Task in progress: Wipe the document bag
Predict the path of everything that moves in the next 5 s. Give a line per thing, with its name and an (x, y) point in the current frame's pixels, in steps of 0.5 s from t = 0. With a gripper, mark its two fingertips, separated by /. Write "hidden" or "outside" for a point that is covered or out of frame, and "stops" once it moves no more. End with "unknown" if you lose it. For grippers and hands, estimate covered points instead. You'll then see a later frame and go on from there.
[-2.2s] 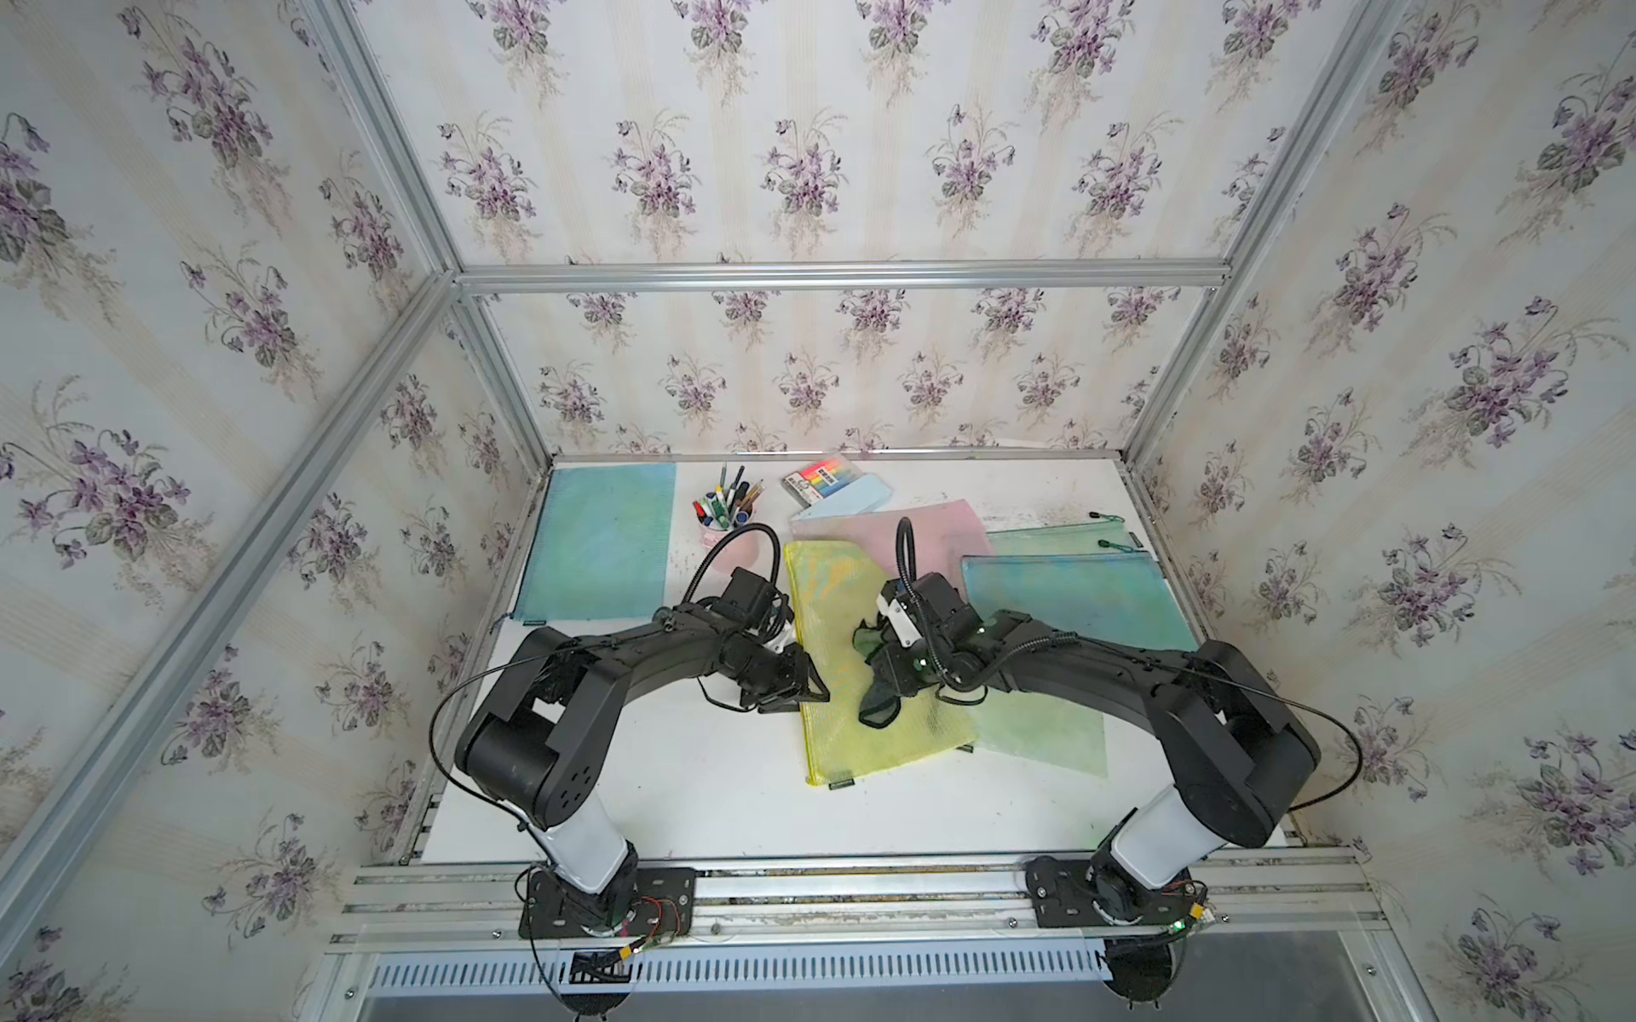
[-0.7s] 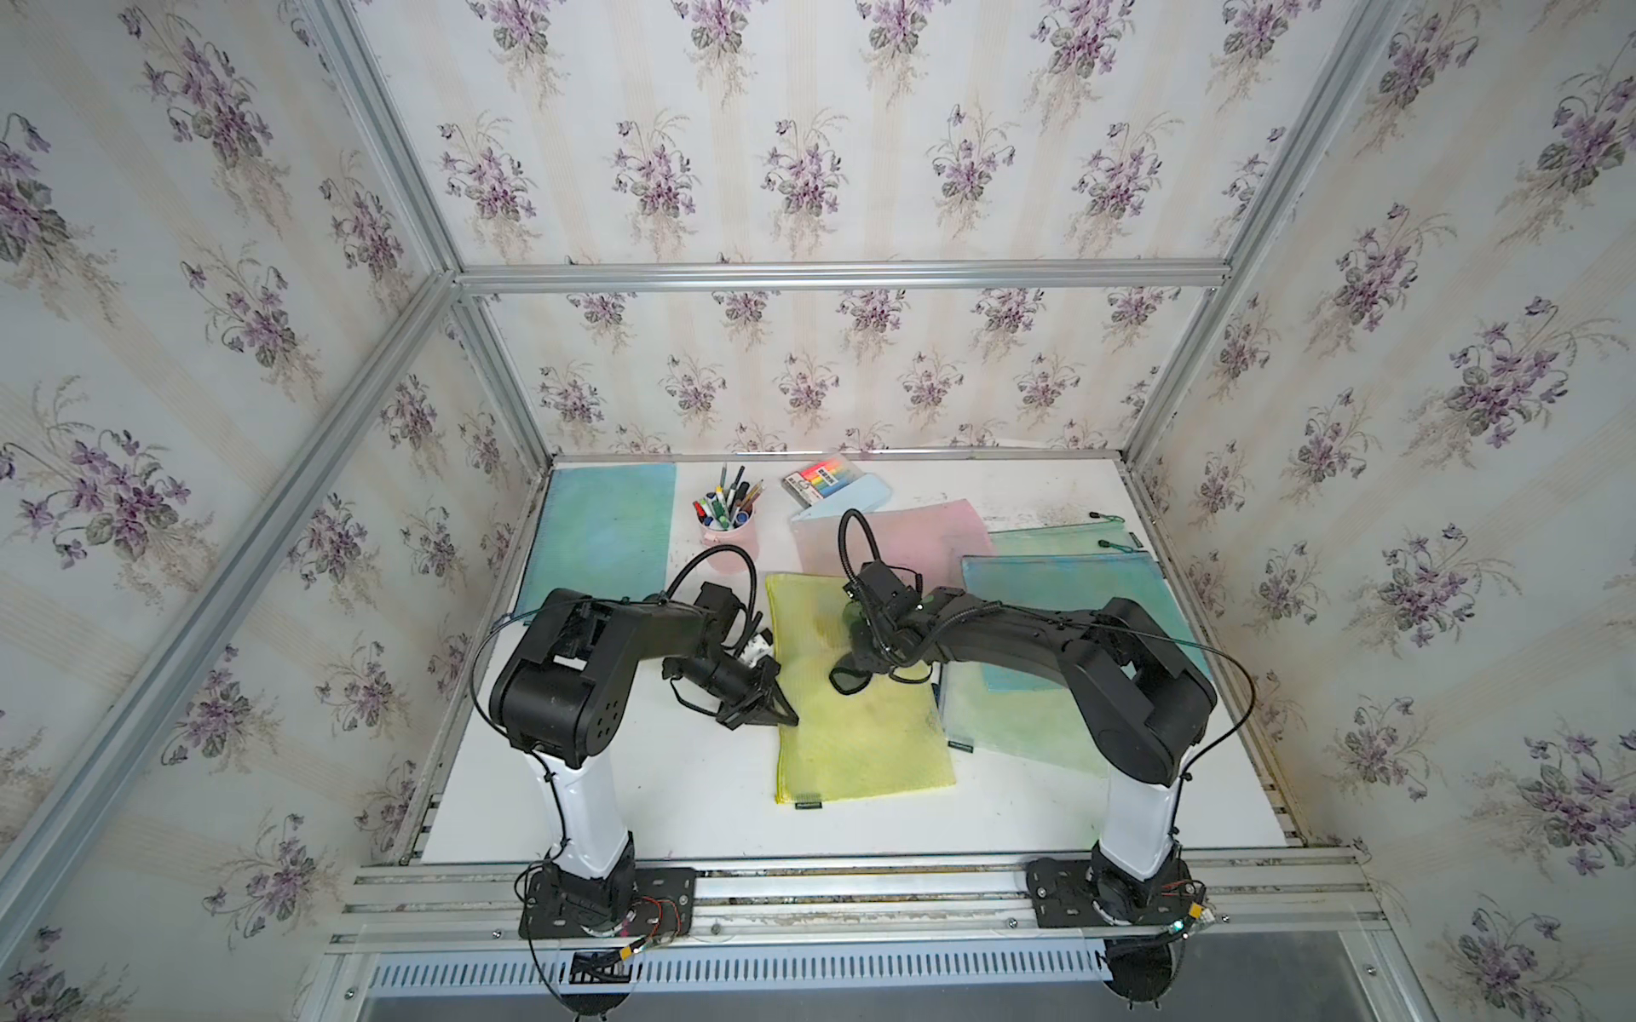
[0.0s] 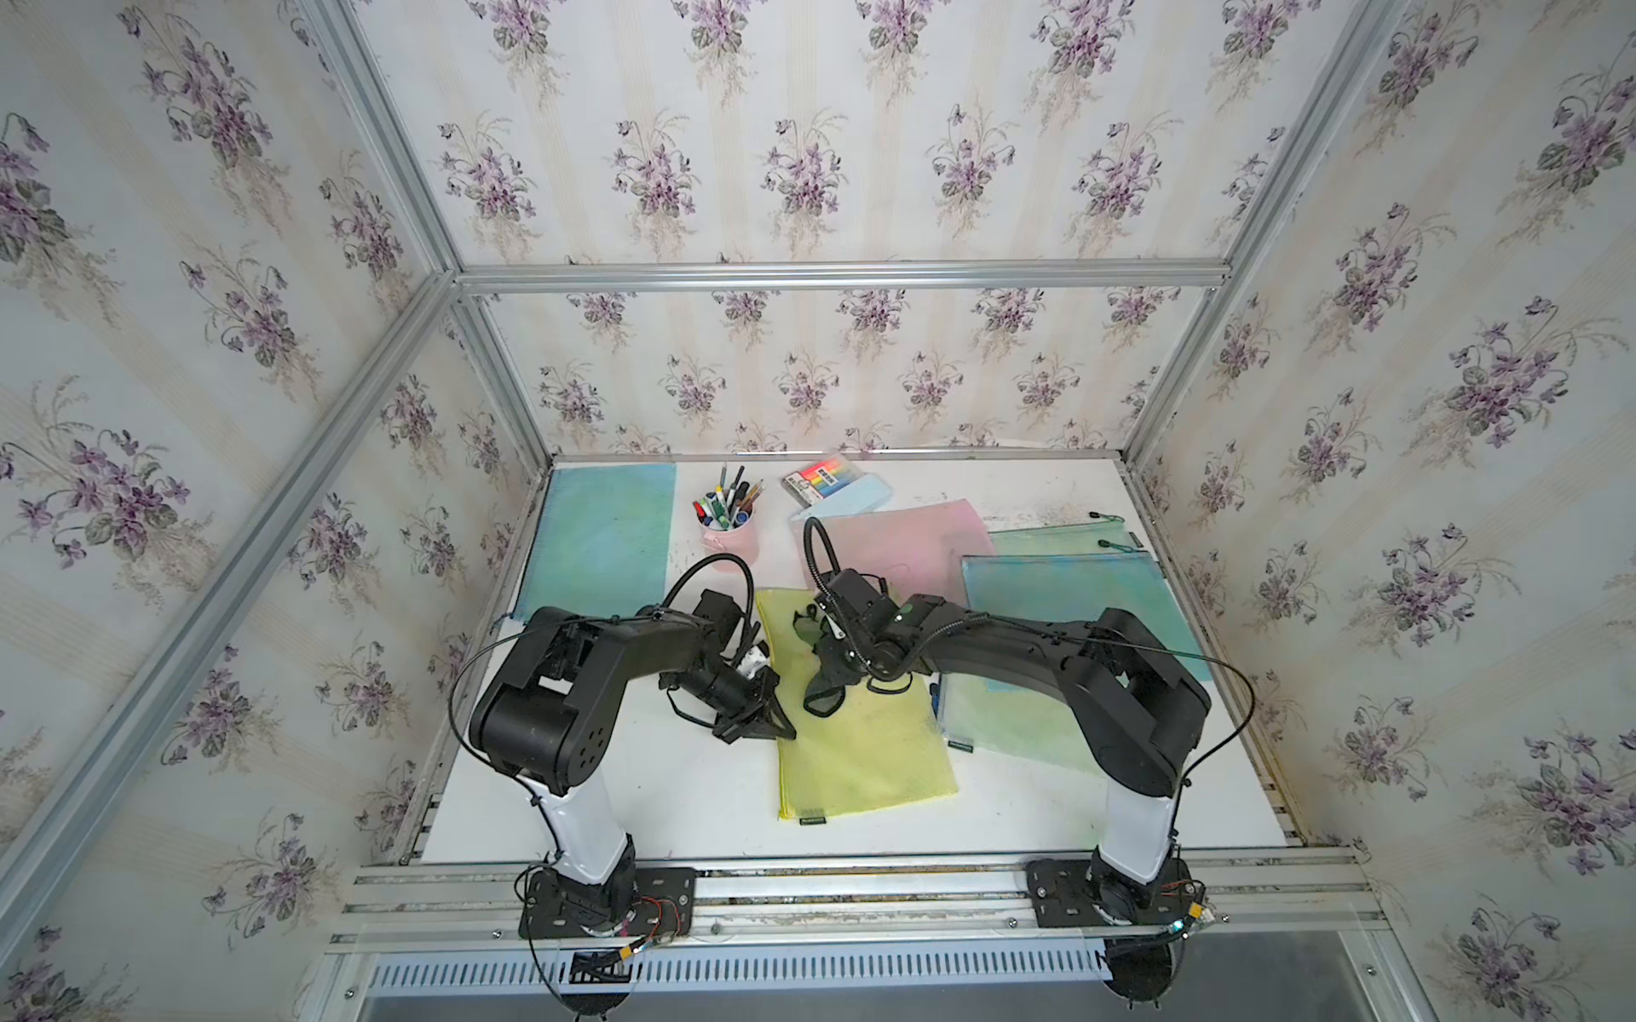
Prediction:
green and dark grey cloth: (823, 662) (836, 700) (823, 685) (871, 674) (885, 678) (894, 673) (884, 692) (843, 758) (878, 743) (840, 703) (873, 666)
right gripper: (815, 646)/(828, 634) (821, 685)/(833, 672) (808, 669)/(821, 657) (867, 664)/(879, 654) (877, 668)/(890, 657) (886, 662)/(899, 652) (871, 672)/(884, 659) (826, 737)/(838, 725) (866, 721)/(879, 708) (830, 685)/(843, 672) (865, 650)/(878, 640)

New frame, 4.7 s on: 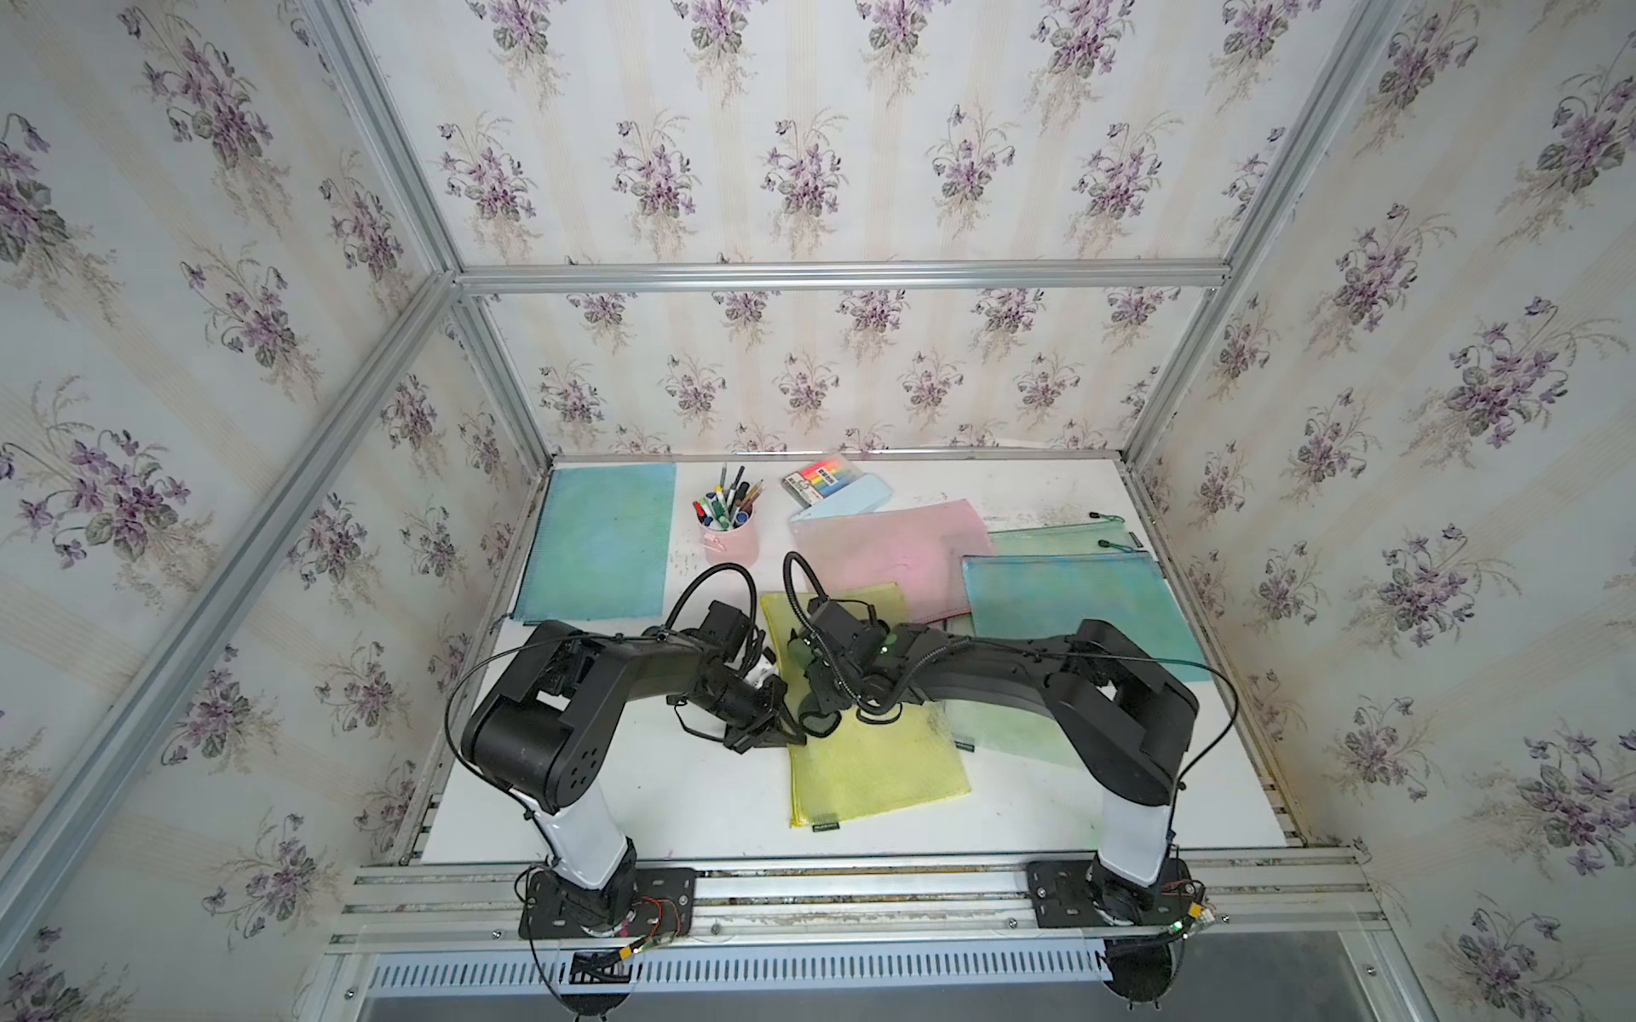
yellow mesh document bag: (859, 700) (857, 705) (854, 699) (773, 683) (708, 685) (774, 683) (823, 680) stops
green and dark grey cloth: (815, 685) (869, 657) (819, 629) (878, 598) (929, 600) (991, 611) (974, 616) (888, 627) (866, 654) stops
left gripper: (808, 738)/(800, 746) (805, 738)/(797, 746) (796, 728)/(788, 736) (741, 686)/(732, 693) (743, 671)/(732, 677) (869, 696)/(839, 692) (892, 678)/(835, 674) (820, 634)/(768, 646) (812, 617)/(778, 625) (815, 603)/(798, 613) (811, 619)/(802, 629)
right gripper: (805, 669)/(818, 657) (862, 643)/(875, 633) (817, 621)/(830, 609) (878, 587)/(891, 577) (930, 588)/(943, 577) (994, 599)/(1007, 589) (975, 603)/(988, 593) (886, 614)/(899, 604) (857, 650)/(870, 639) stops

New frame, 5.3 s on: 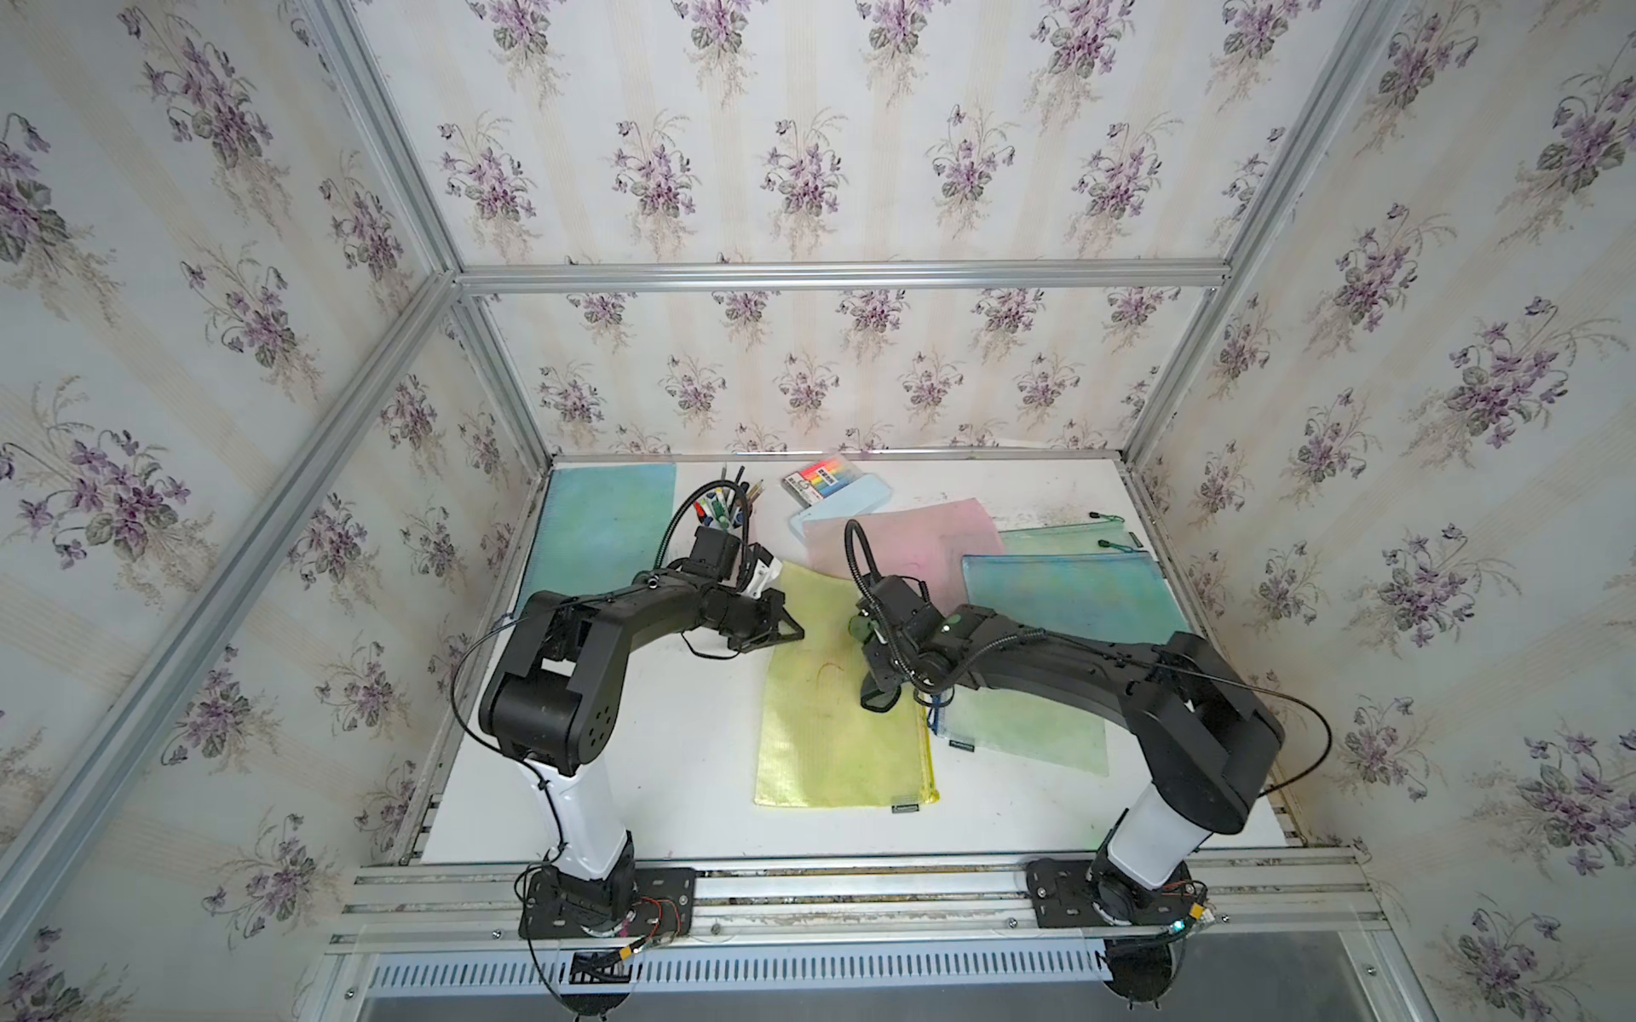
yellow mesh document bag: (841, 692) (863, 726) (864, 719) (867, 723) (854, 726) (864, 715) (879, 707) (876, 712) (881, 710) (879, 715) (877, 733)
green and dark grey cloth: (877, 662) (855, 714) (868, 717) (838, 723) (815, 723) (826, 705) (849, 684) (843, 712) (849, 708) (861, 710) (888, 722)
left gripper: (805, 631)/(798, 641) (812, 669)/(805, 680) (816, 663)/(808, 673) (818, 667)/(810, 677) (808, 664)/(800, 675) (810, 664)/(803, 675) (821, 658)/(813, 668) (819, 666)/(811, 677) (821, 684)/(813, 694) (822, 724)/(814, 734) (817, 742)/(809, 751)
right gripper: (867, 646)/(879, 636) (840, 694)/(853, 682) (858, 697)/(871, 684) (831, 708)/(844, 695) (805, 708)/(818, 695) (815, 690)/(828, 677) (847, 677)/(860, 664) (838, 699)/(851, 686) (846, 695)/(859, 682) (858, 696)/(870, 683) (879, 706)/(892, 693)

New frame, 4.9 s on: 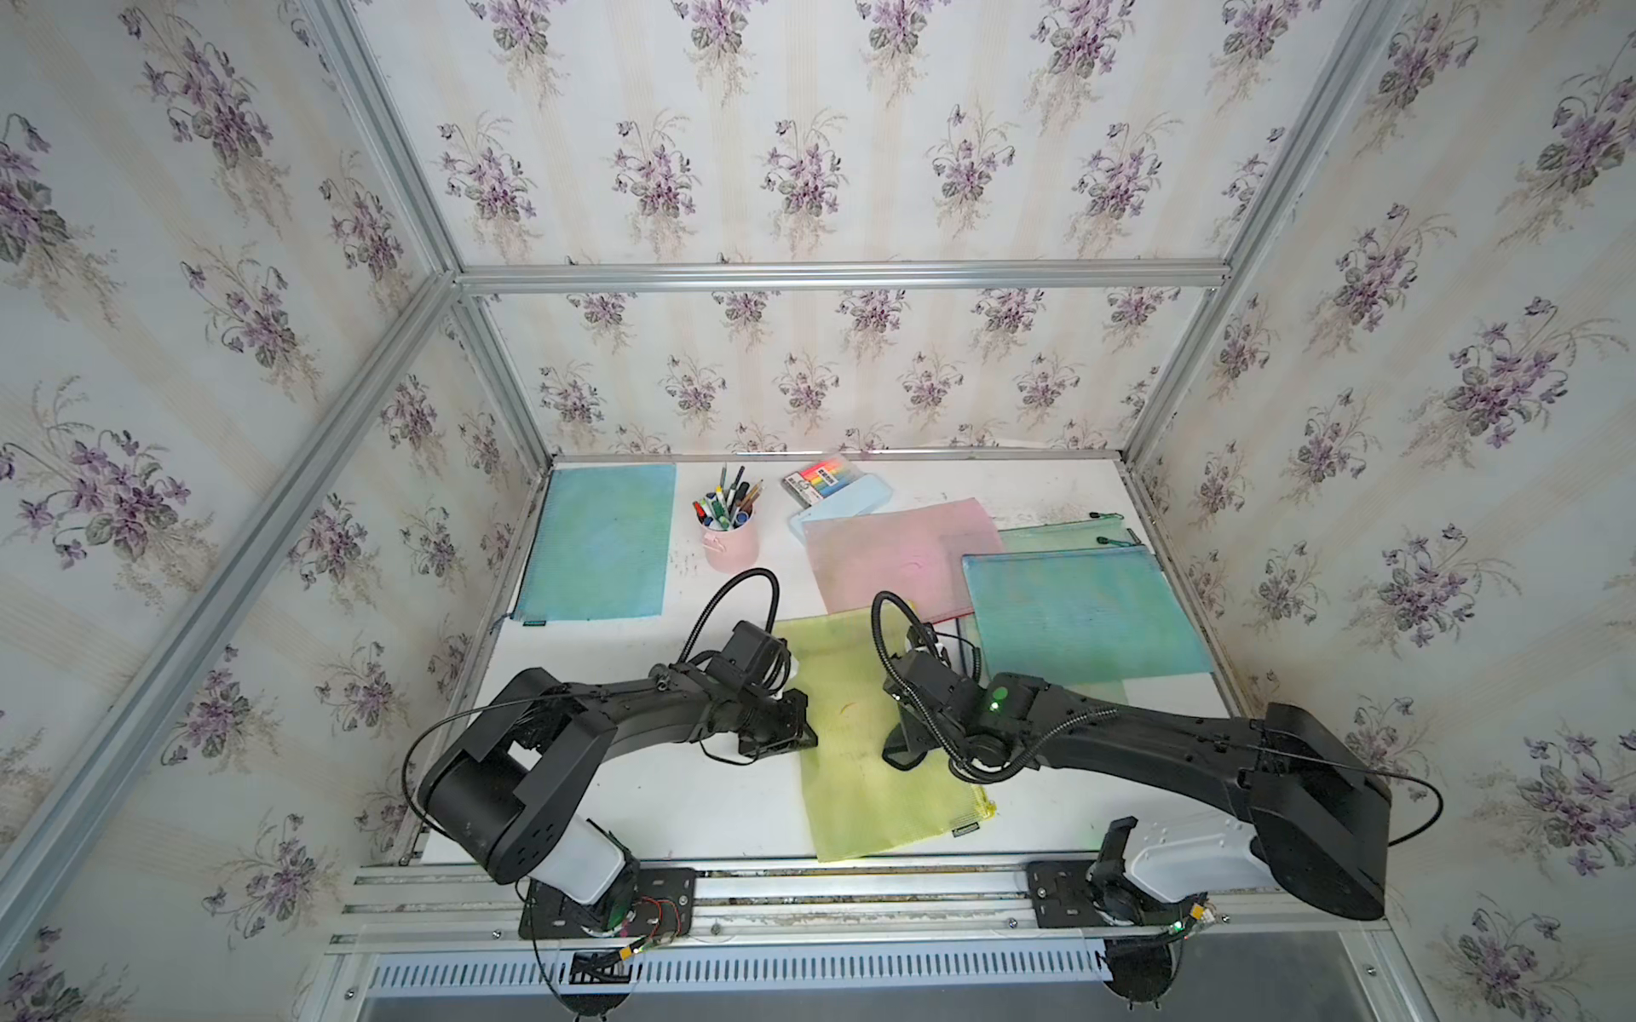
green and dark grey cloth: (907, 718) (833, 733) (841, 711) (844, 719) (847, 731) (855, 765) (863, 755) (871, 745) (854, 764) (894, 781) (910, 774)
left gripper: (818, 738)/(810, 746) (813, 754)/(805, 764) (813, 758)/(806, 769) (816, 754)/(808, 765) (818, 750)/(810, 760) (817, 745)/(810, 752) (813, 734)/(805, 741) (808, 723)/(801, 730) (808, 714)/(800, 723) stops
right gripper: (900, 700)/(913, 687) (821, 721)/(833, 708) (836, 699)/(849, 686) (836, 706)/(849, 693) (837, 717)/(849, 705) (842, 745)/(855, 732) (850, 735)/(863, 722) (859, 725)/(871, 712) (840, 744)/(853, 731) (882, 760)/(895, 747) (895, 753)/(908, 740)

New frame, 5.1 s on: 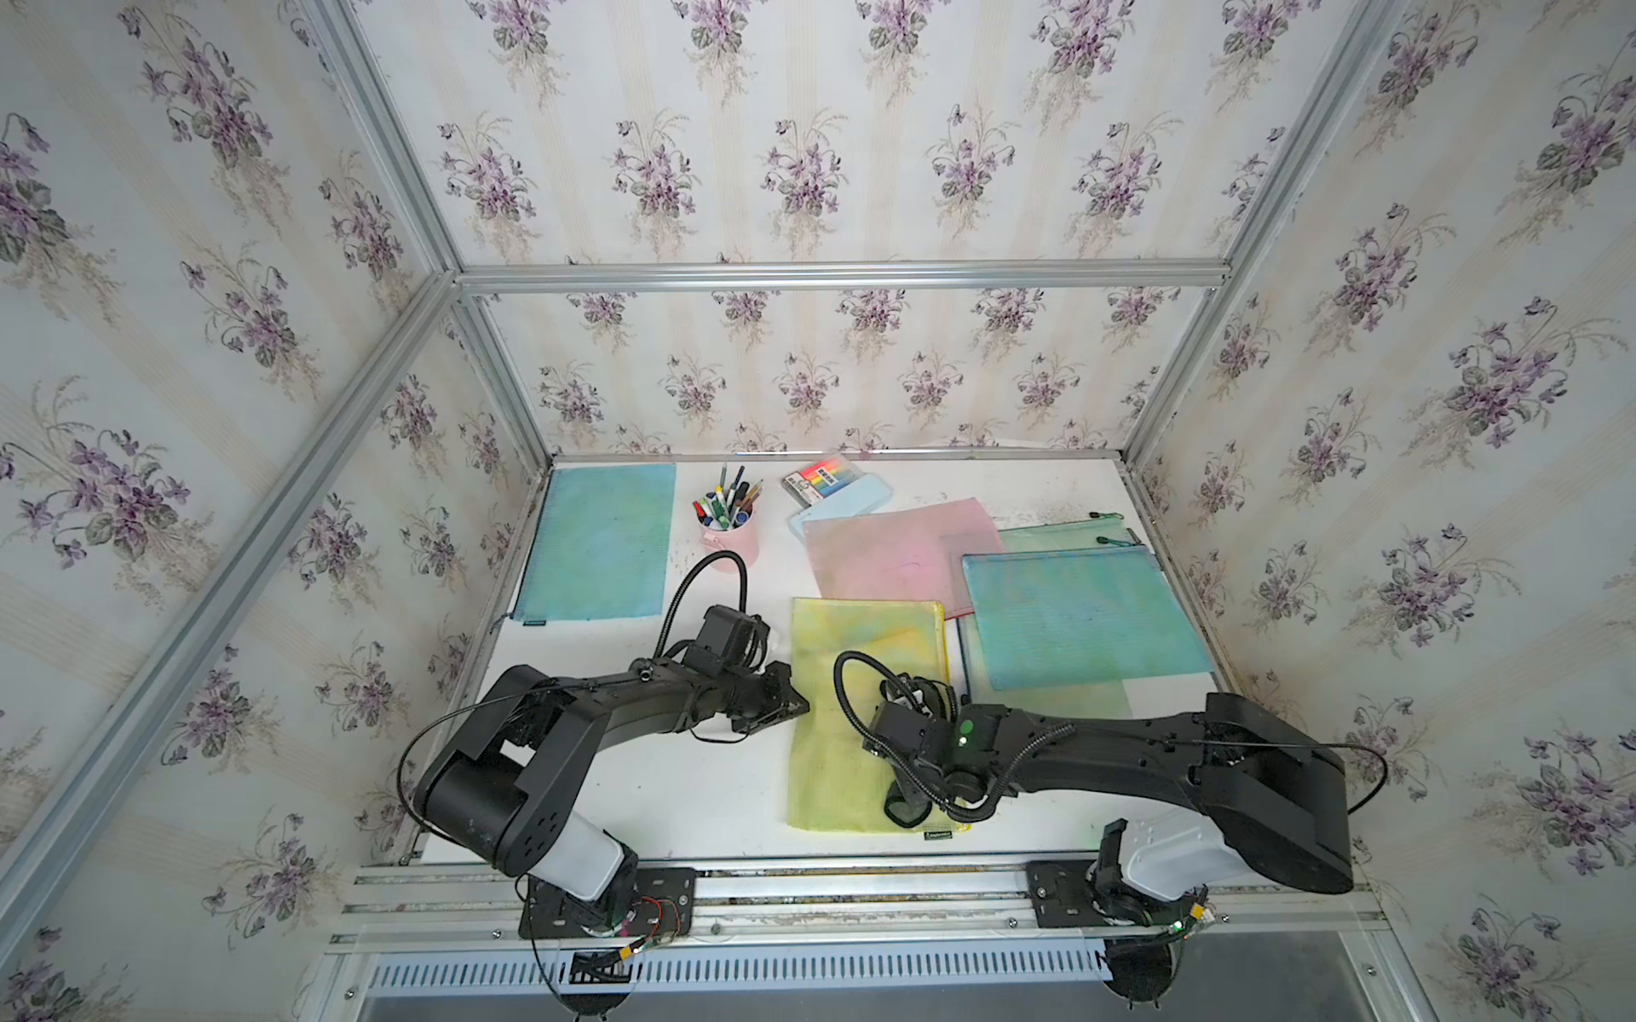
yellow mesh document bag: (874, 713) (874, 718) (874, 718) (872, 710) (815, 703) (727, 693) (670, 663) (639, 642) (608, 621) stops
green and dark grey cloth: (907, 772) (841, 782) (889, 741) (892, 646) (883, 657) (889, 651) (888, 609) (879, 579) (869, 549) stops
left gripper: (810, 703)/(803, 713) (810, 708)/(803, 718) (808, 710)/(800, 718) (805, 700)/(798, 708) (761, 687)/(754, 697) (690, 660)/(682, 667) (633, 610)/(623, 618) (604, 582)/(595, 591) (575, 554)/(568, 565) (555, 588)/(547, 598) (568, 577)/(560, 588)
right gripper: (892, 751)/(905, 738) (828, 761)/(841, 749) (879, 721)/(892, 708) (882, 631)/(895, 621) (875, 638)/(887, 628) (882, 631)/(894, 621) (883, 592)/(896, 582) (874, 564)/(886, 554) (864, 537)/(877, 526) stops

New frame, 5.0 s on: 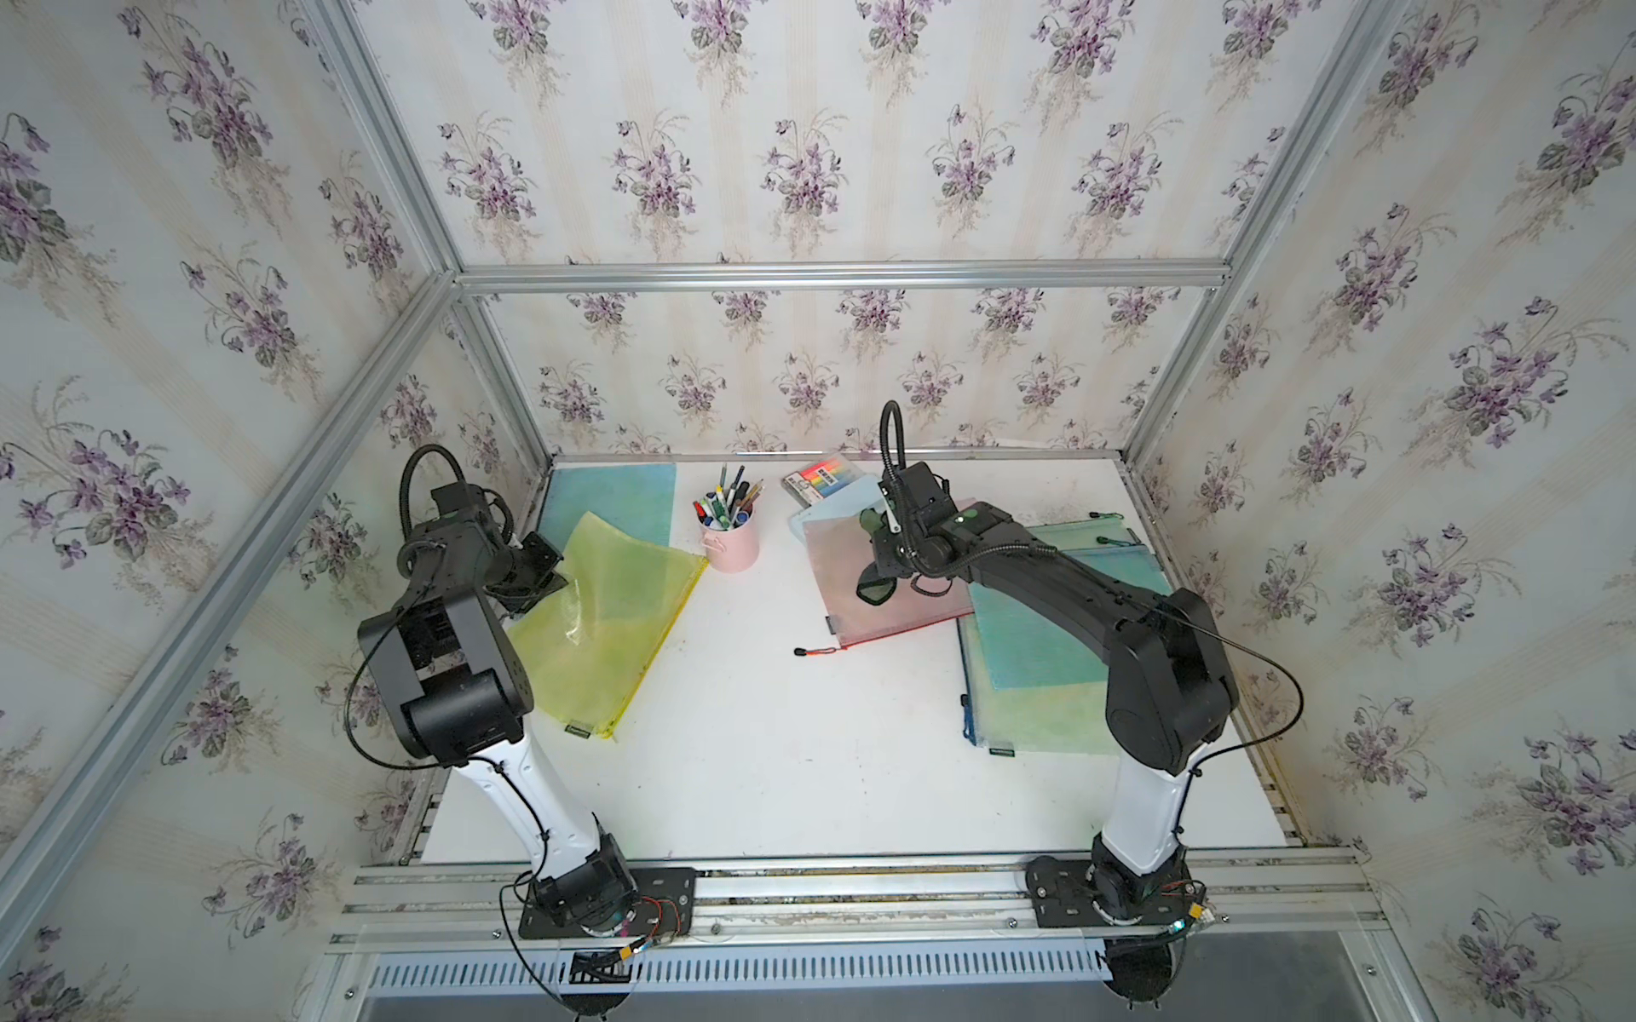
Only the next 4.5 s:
pink mesh document bag: (902, 570) (902, 570) (902, 570) (902, 570) (902, 570) (902, 570) (898, 578) (877, 631) stops
green and dark grey cloth: (877, 560) (886, 565) (897, 555) (939, 535) (950, 540) (930, 524) (931, 529) (836, 652) (856, 634) (879, 621)
left gripper: (568, 577)/(560, 588) (542, 576)/(543, 595) (549, 550)/(555, 573) (653, 523)/(660, 554) (821, 521)/(821, 551) (840, 521)/(844, 547) (831, 554)/(830, 567) (808, 639)/(803, 649) (805, 662)/(798, 669) (808, 664)/(800, 672)
right gripper: (872, 544)/(884, 534) (881, 550)/(894, 539) (894, 540)/(906, 529) (939, 520)/(952, 509) (950, 525)/(963, 515) (930, 511)/(942, 503) (931, 517)/(944, 507) (826, 636)/(838, 623) (846, 621)/(859, 611) (872, 613)/(884, 603)

